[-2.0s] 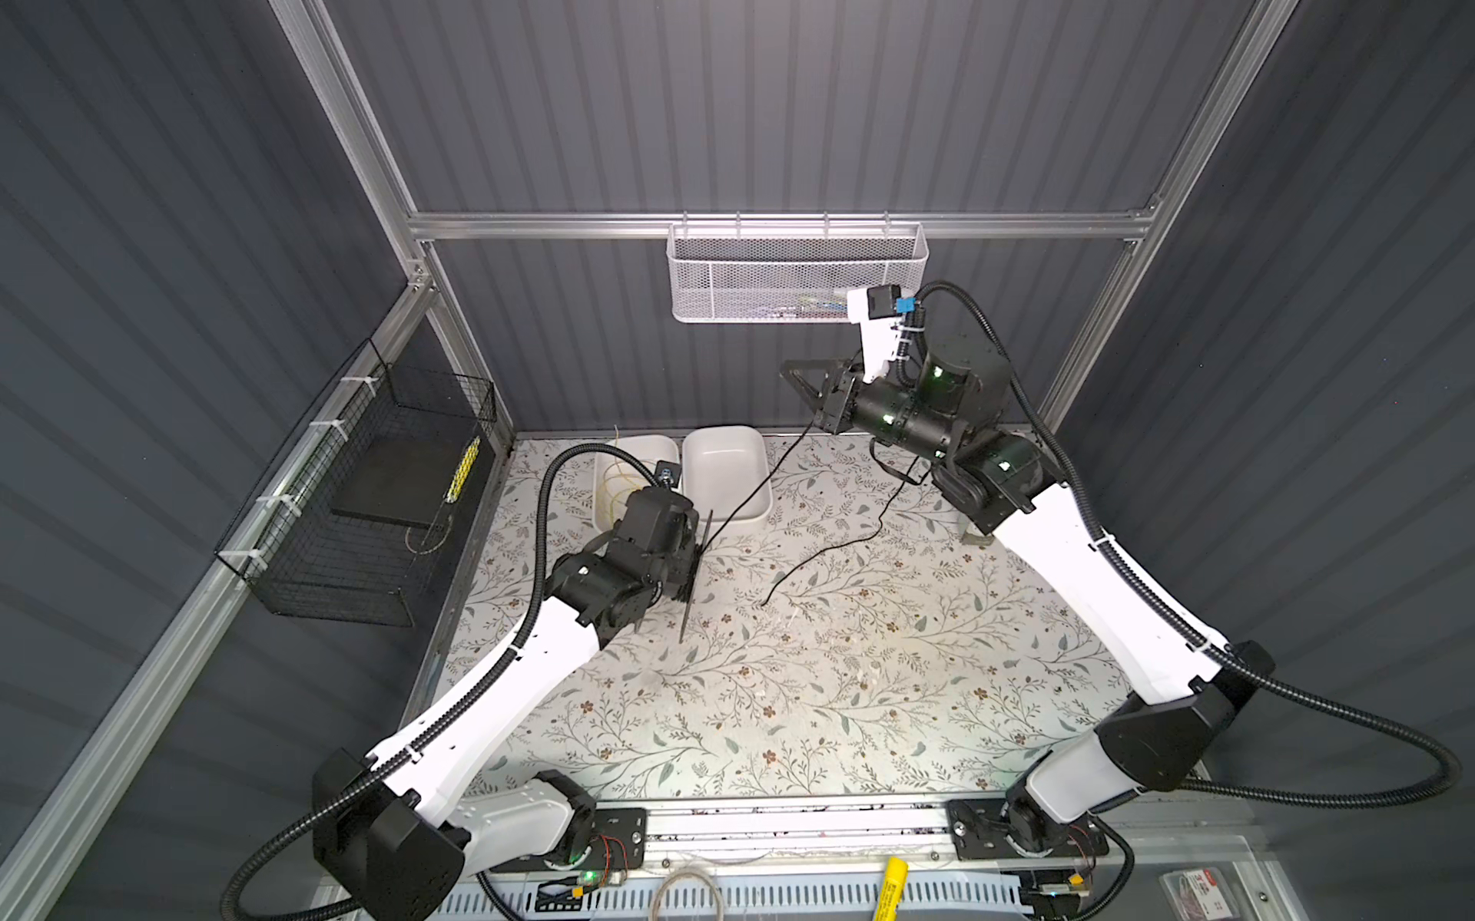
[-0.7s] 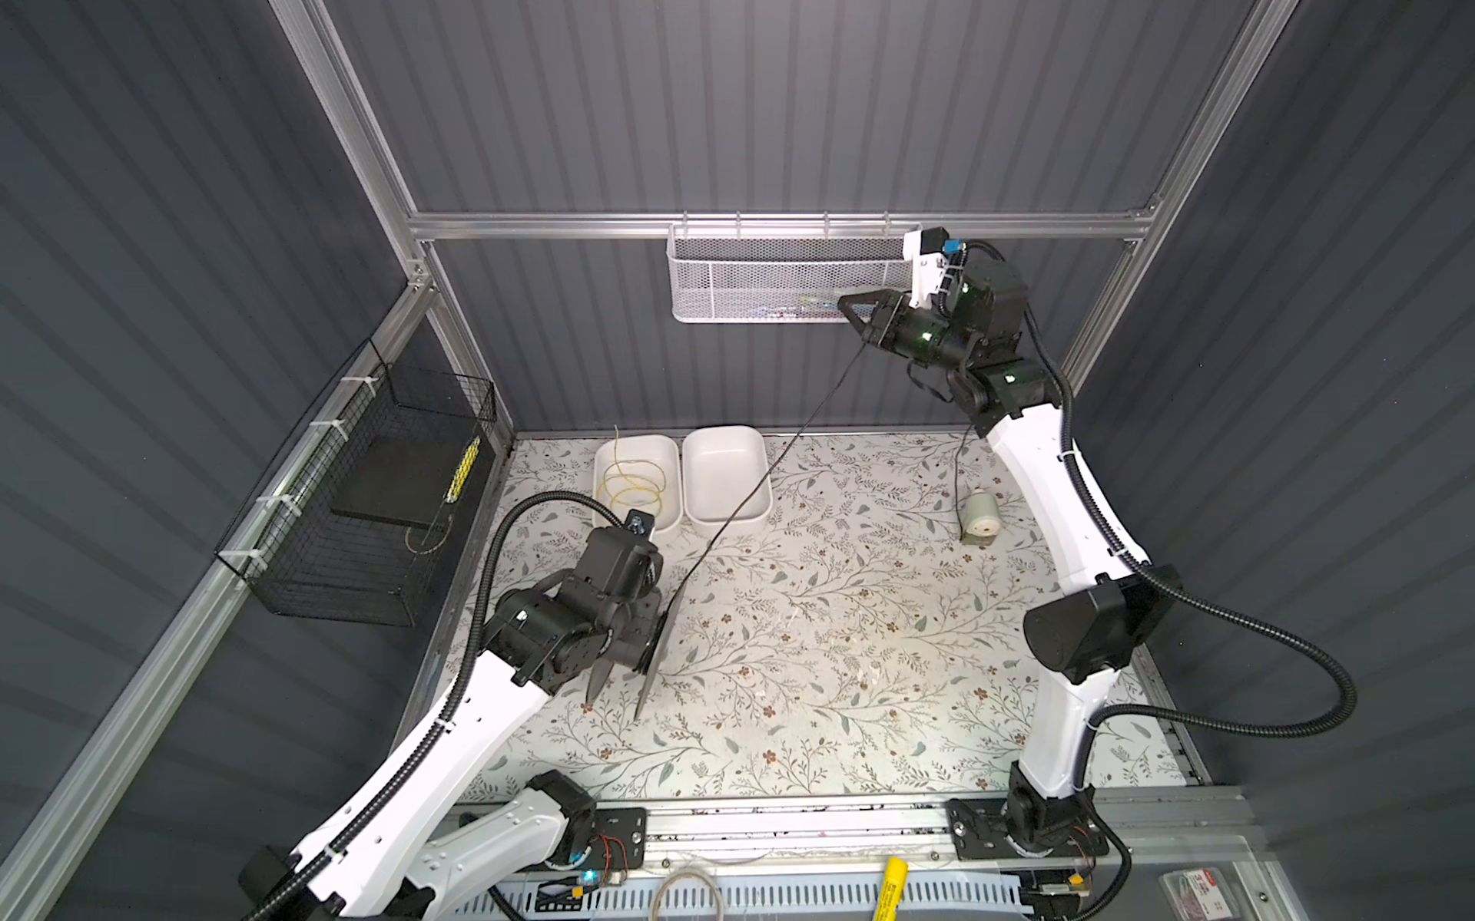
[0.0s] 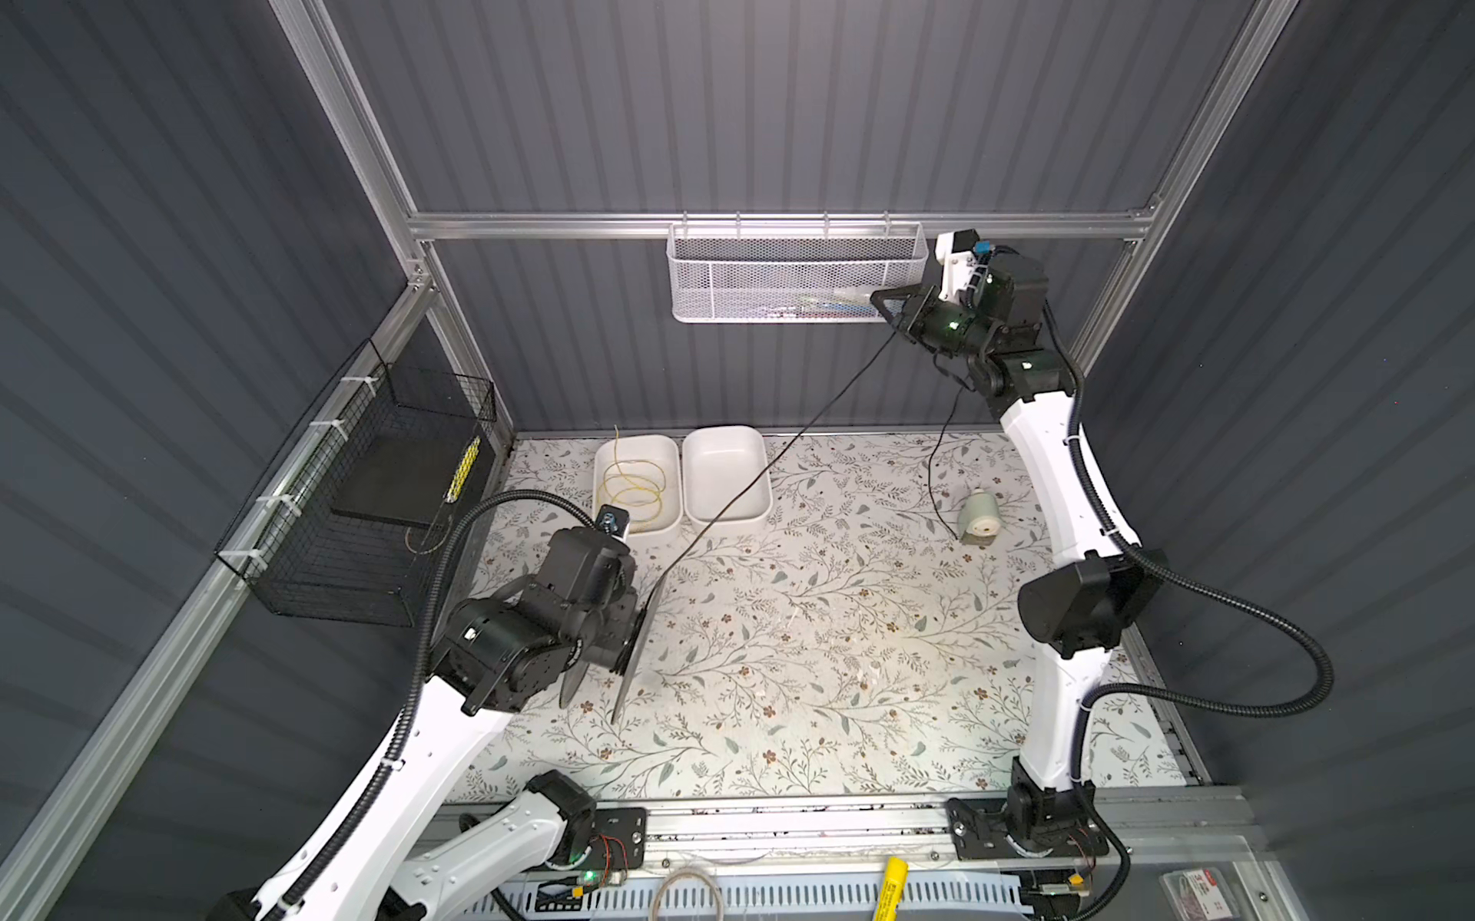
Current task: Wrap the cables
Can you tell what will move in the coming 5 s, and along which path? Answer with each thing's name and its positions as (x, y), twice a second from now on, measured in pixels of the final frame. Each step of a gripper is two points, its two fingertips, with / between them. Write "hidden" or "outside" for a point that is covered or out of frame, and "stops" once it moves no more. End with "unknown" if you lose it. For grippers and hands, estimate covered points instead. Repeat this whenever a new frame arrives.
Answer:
grey spool: (608, 645) (631, 629) (643, 513) (678, 436) (689, 436) (686, 500) (681, 573) (664, 602) (660, 618) (675, 631) (689, 637)
thin black cable: (821, 454) (825, 456) (765, 488) (772, 521) (767, 550) (768, 548) (785, 506) (798, 478) (831, 459) (835, 462) (838, 473)
robot's left gripper: (604, 589)/(607, 590) (619, 576)/(622, 577) (612, 465)/(615, 466) (638, 371)/(642, 371) (670, 410)/(673, 410) (672, 458)/(675, 458) (672, 536)/(675, 537) (655, 565)/(658, 565) (645, 571)/(648, 571) (654, 576)/(657, 577) (687, 595)/(690, 596)
robot's right gripper: (870, 298)/(870, 298) (863, 339)/(863, 339) (796, 438)/(796, 438) (767, 523)/(767, 523) (748, 533)/(748, 533) (746, 482)/(746, 482) (779, 404)/(780, 404) (838, 368)/(841, 368) (898, 334)/(899, 335) (910, 331)/(910, 331) (908, 324)/(908, 324)

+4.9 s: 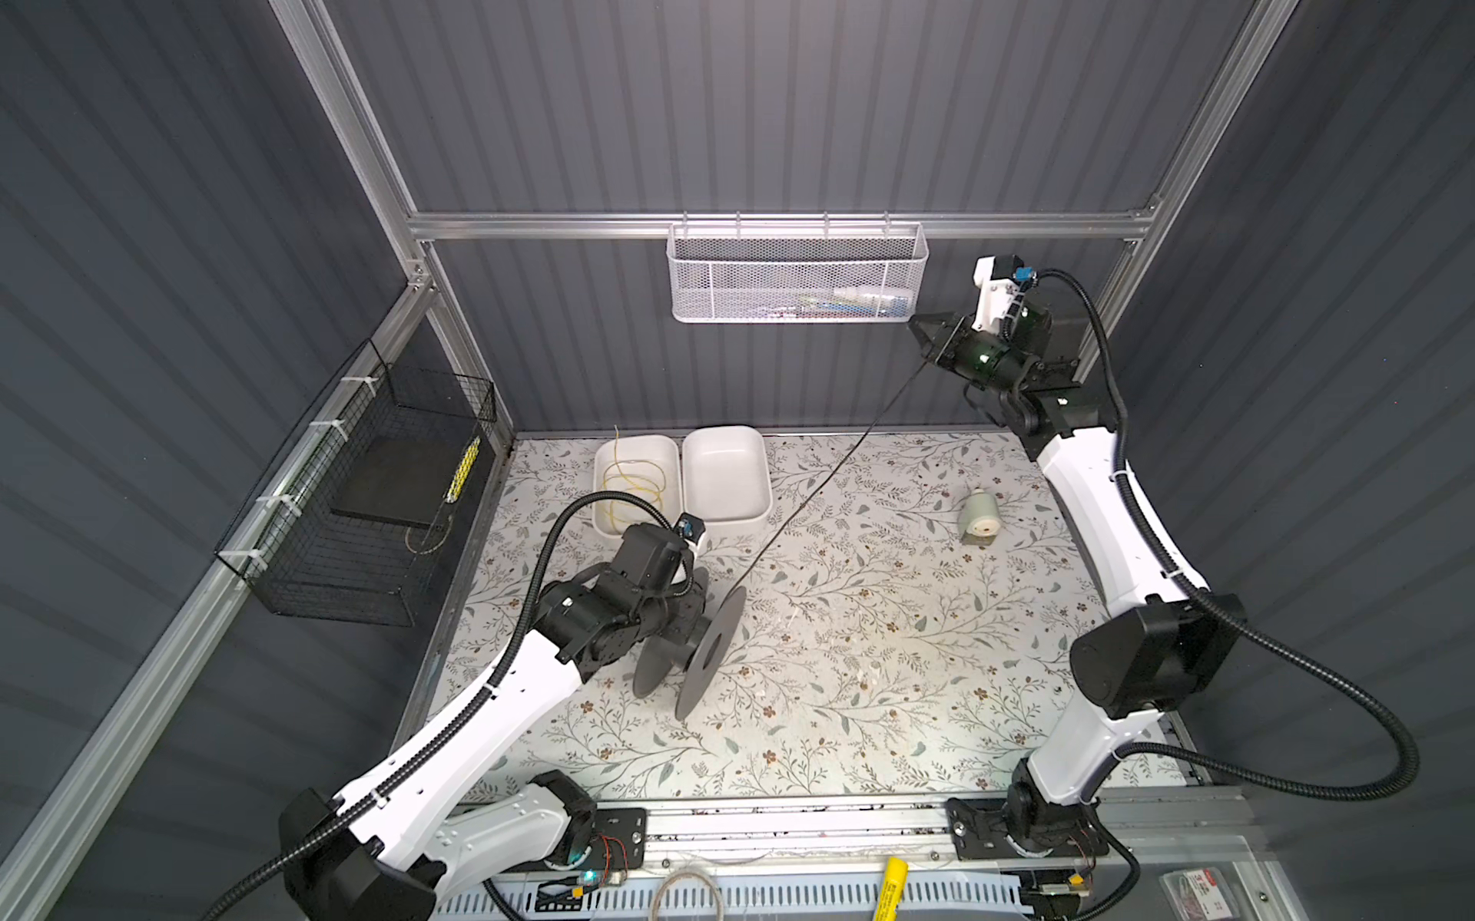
grey spool: (687, 642) (698, 616) (714, 577) (721, 506) (703, 455) (694, 467) (710, 521) (724, 571) (724, 593) (725, 610) (719, 629)
thin black cable: (839, 465) (836, 505) (827, 534) (808, 536) (784, 541) (761, 561) (763, 549) (779, 529) (793, 521) (808, 512) (820, 514)
robot's left gripper: (683, 594)/(686, 595) (692, 582)/(694, 584) (703, 528)/(705, 529) (686, 451)/(689, 451) (674, 431)/(677, 431) (661, 440)/(664, 440) (694, 476)/(696, 476) (733, 561)/(735, 562) (716, 570)/(719, 571) (715, 576)/(718, 578) (701, 601)/(704, 602)
robot's right gripper: (909, 321)/(909, 321) (908, 385)/(908, 385) (879, 465)/(879, 465) (847, 506)/(847, 506) (824, 539)/(824, 539) (780, 544)/(780, 544) (747, 501)/(747, 501) (766, 458)/(766, 458) (794, 444)/(794, 444) (832, 436)/(832, 436) (882, 406)/(882, 406)

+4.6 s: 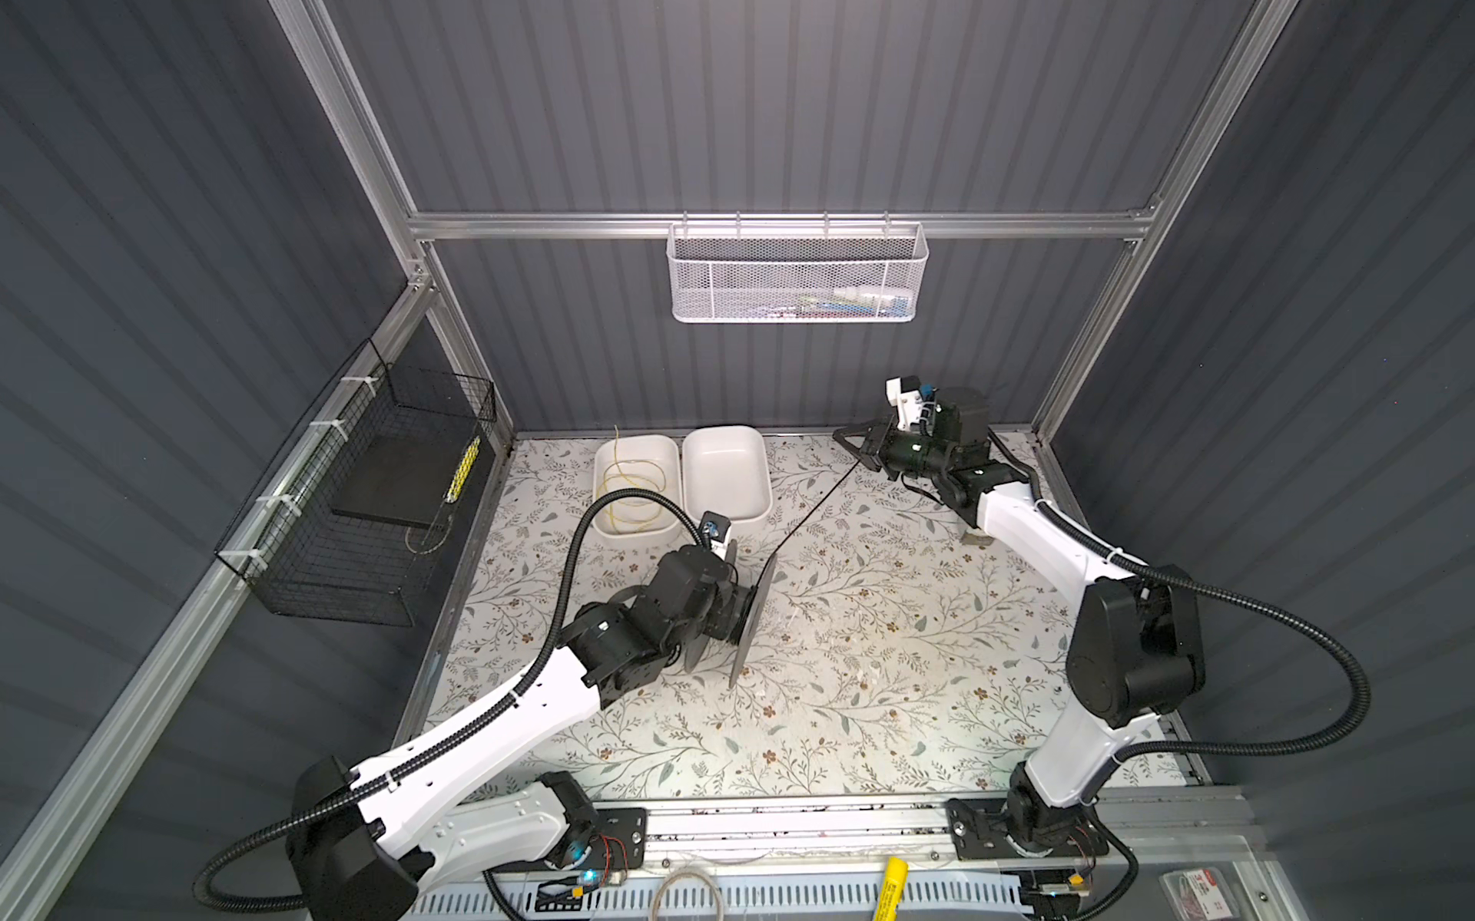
grey spool: (726, 610) (718, 634) (714, 649) (742, 567) (763, 500) (770, 468) (768, 458) (764, 461) (758, 455) (756, 447) (758, 435)
thin black cable: (811, 511) (822, 515) (834, 513) (823, 518) (812, 510) (807, 494) (808, 488) (796, 480) (787, 474) (784, 466) (789, 452)
robot's left gripper: (715, 577)/(718, 578) (701, 603)/(704, 605) (712, 606)/(715, 607) (726, 540)/(729, 541) (743, 450)/(746, 451) (750, 427)/(753, 428) (749, 415)/(752, 417) (744, 416)/(747, 418) (730, 409)/(734, 411) (731, 403)/(735, 404) (729, 383)/(732, 385)
robot's right gripper: (837, 433)/(837, 433) (879, 406)/(879, 406) (879, 388)/(879, 388) (861, 464)/(861, 464) (831, 502)/(834, 504) (815, 513)/(823, 520) (825, 542)/(845, 551) (857, 549)/(876, 548) (816, 566)/(837, 554) (807, 551)/(828, 538) (812, 544)/(825, 537)

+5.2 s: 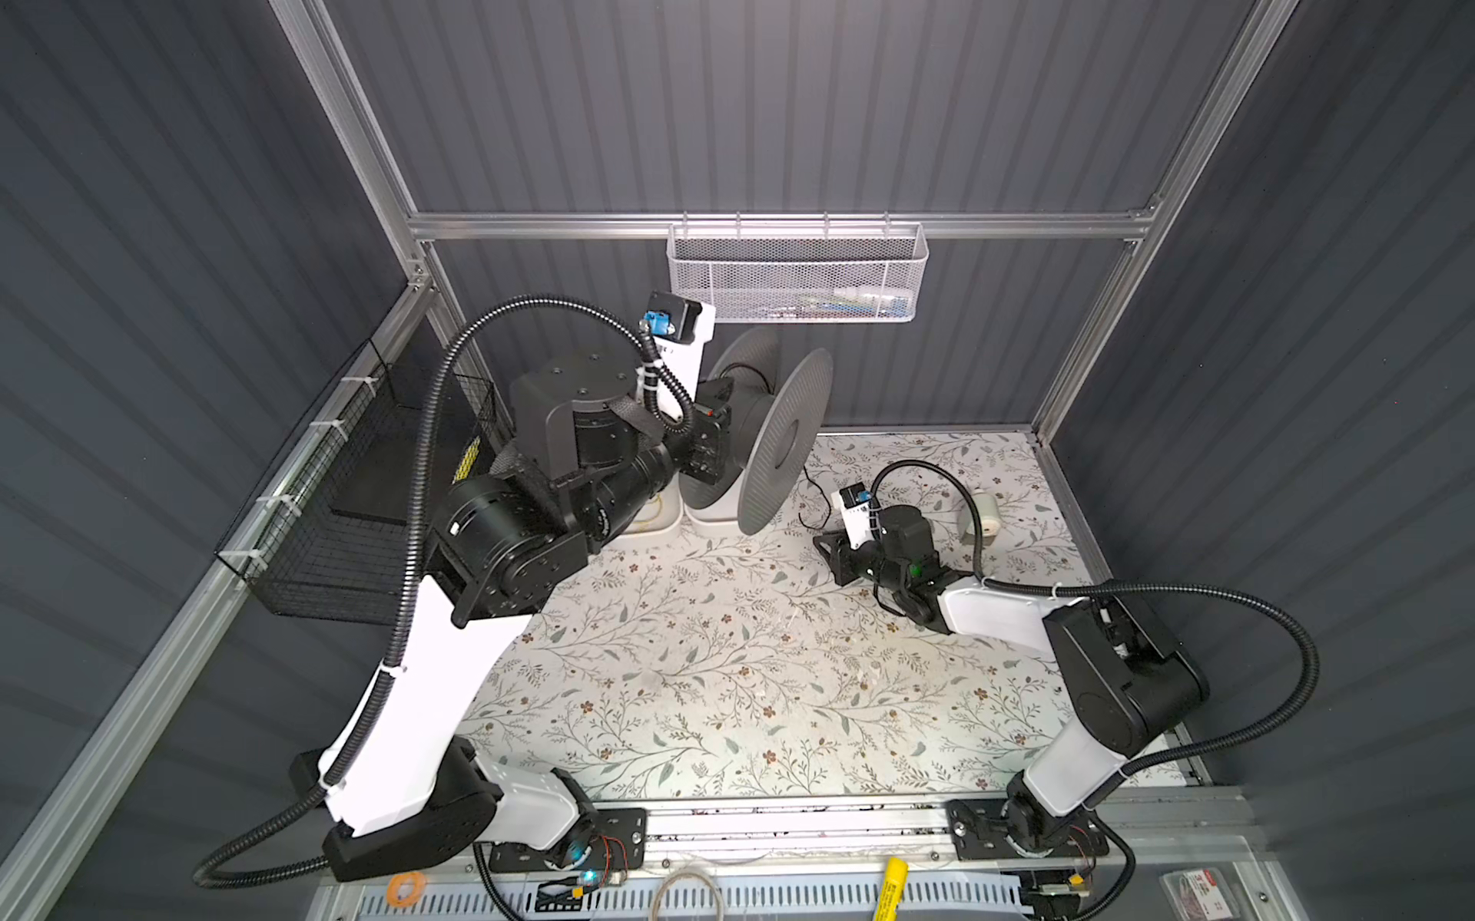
grey spool: (758, 431) (761, 431) (763, 426) (767, 391) (747, 431) (736, 510) (724, 537) (728, 555) (731, 548) (756, 500) (773, 471)
thin black cable: (790, 447) (790, 449) (800, 449) (788, 488) (784, 518) (782, 517) (772, 524) (761, 530) (761, 523) (767, 495) (779, 476)
robot's left gripper: (727, 383)/(731, 384) (728, 383)/(732, 384) (729, 379)/(733, 380) (735, 343)/(739, 343) (737, 394)/(740, 395) (726, 482)/(728, 483) (732, 506)/(734, 508) (727, 519)/(729, 521) (722, 510)/(725, 512) (729, 461)/(732, 462) (742, 441)/(745, 441)
robot's right gripper: (814, 537)/(822, 533) (809, 530)/(825, 522) (815, 527)/(815, 527) (787, 600)/(787, 600) (818, 572)/(819, 572) (837, 500)/(837, 499) (821, 479)/(822, 479) (808, 503)/(811, 500) (801, 517)/(801, 516) (777, 529)/(778, 529) (766, 525)/(766, 525)

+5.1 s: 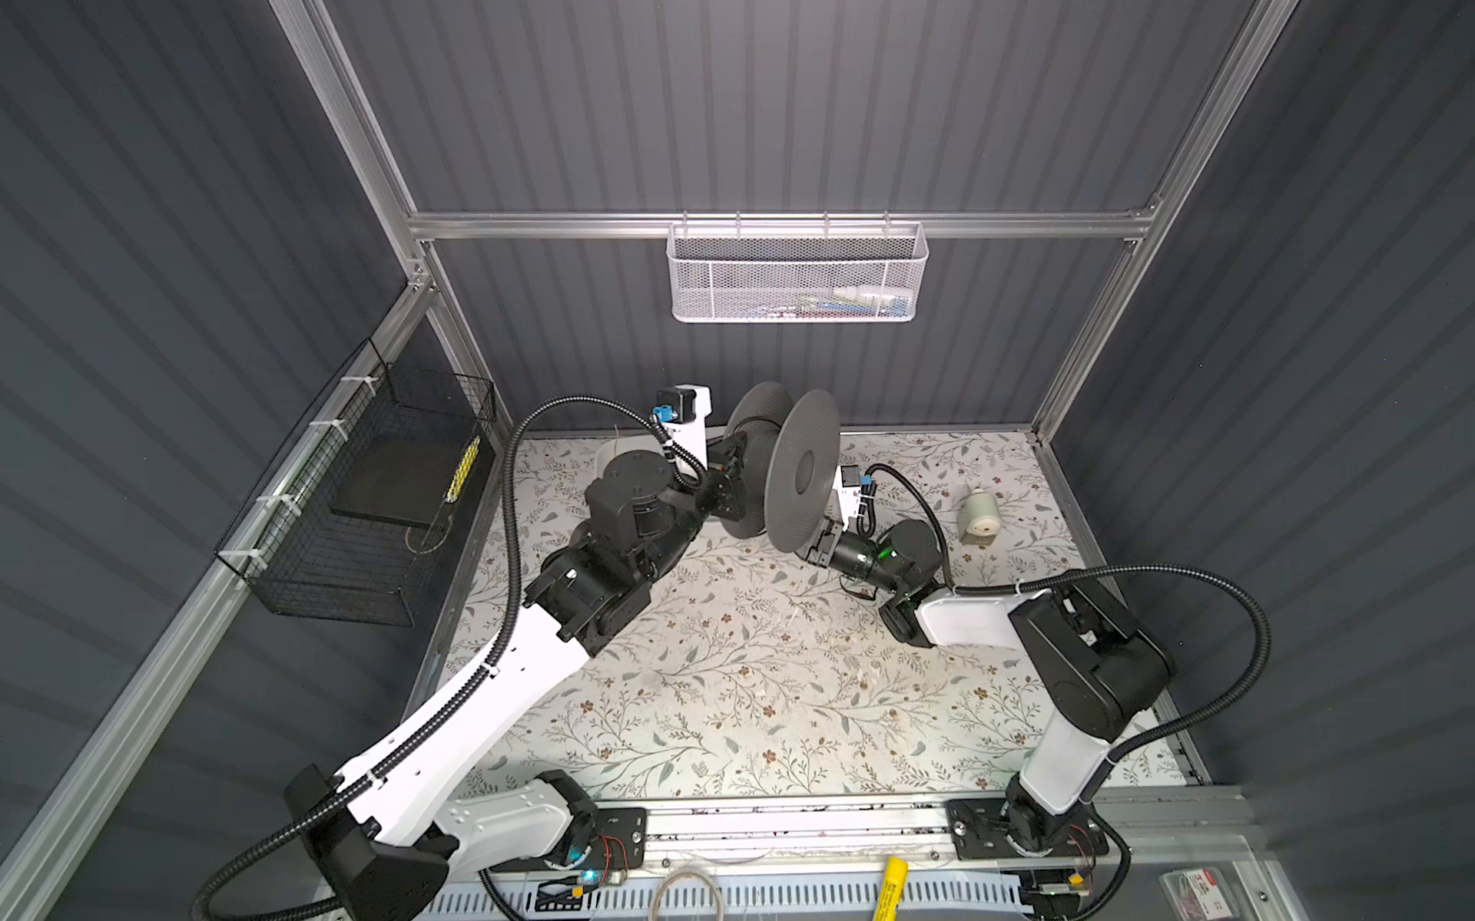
grey spool: (777, 465) (771, 482) (766, 481) (766, 473) (761, 498) (762, 530) (769, 551) (774, 571) (773, 574) (766, 552) (759, 530)
thin black cable: (781, 472) (778, 490) (773, 495) (777, 496) (776, 519) (789, 564) (817, 604) (832, 618) (829, 615) (817, 603) (804, 591)
robot's left gripper: (741, 436)/(744, 437) (735, 453)/(738, 453) (720, 451)/(723, 452) (722, 453)/(723, 453) (710, 502)/(710, 501) (705, 510)/(706, 510) (723, 548)/(724, 548) (726, 552)/(728, 552) (729, 554)/(730, 554) (728, 554)/(729, 554) (717, 521)/(718, 520)
robot's right gripper: (766, 524)/(766, 523) (769, 545)/(769, 545) (785, 553)/(785, 553) (786, 546)/(786, 546) (783, 570)/(783, 570) (806, 603)/(808, 604) (894, 564)/(904, 568) (874, 620)/(893, 625) (869, 691)/(888, 690) (879, 699)/(883, 699) (863, 687)/(863, 687)

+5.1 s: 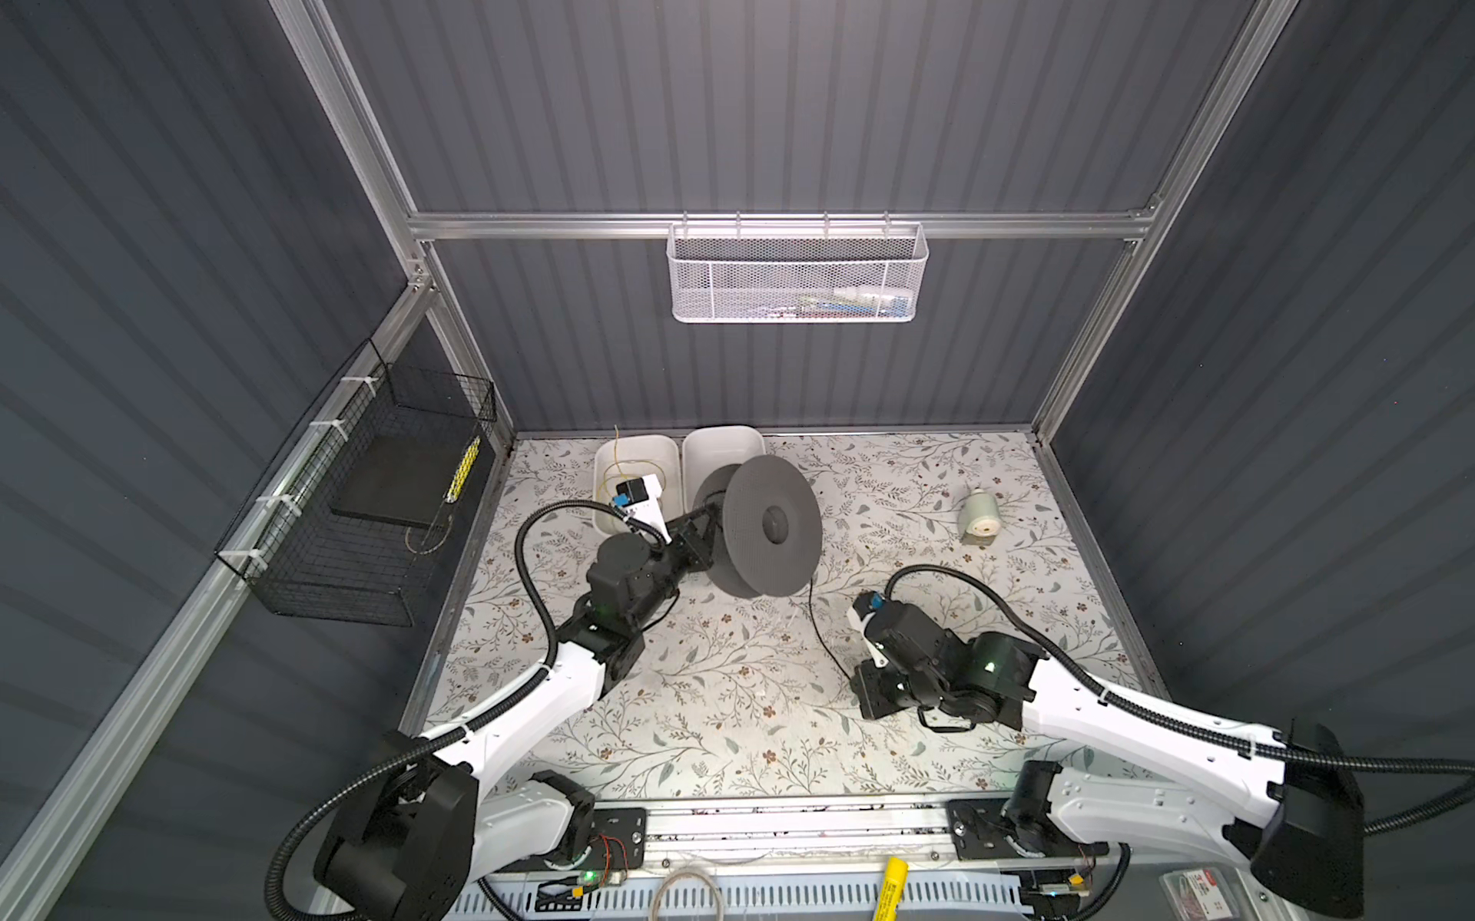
grey spool: (758, 527) (744, 538) (738, 577) (744, 573) (754, 561) (762, 553) (773, 573) (783, 595) (803, 607) (809, 624) (809, 626)
thin black cable: (802, 589) (754, 562) (766, 524) (770, 528) (770, 541) (772, 541) (788, 557) (806, 574) (811, 593) (819, 608) (825, 606)
robot's left gripper: (712, 507)/(714, 507) (725, 516)/(728, 516) (721, 538)/(723, 540) (724, 550)/(727, 551) (738, 523)/(741, 524) (744, 517)/(746, 518) (751, 524)/(754, 525) (765, 556)/(768, 557) (775, 567)/(777, 568) (783, 585)/(785, 585) (778, 592)/(780, 592)
robot's right gripper: (849, 683)/(849, 683) (780, 601)/(780, 601) (827, 496)/(828, 496) (825, 534)/(825, 534) (810, 562)/(811, 562) (803, 564)/(810, 563) (819, 576)/(829, 575) (880, 570)/(898, 572) (881, 557)/(902, 560) (870, 543)/(892, 547) (867, 541)/(889, 546)

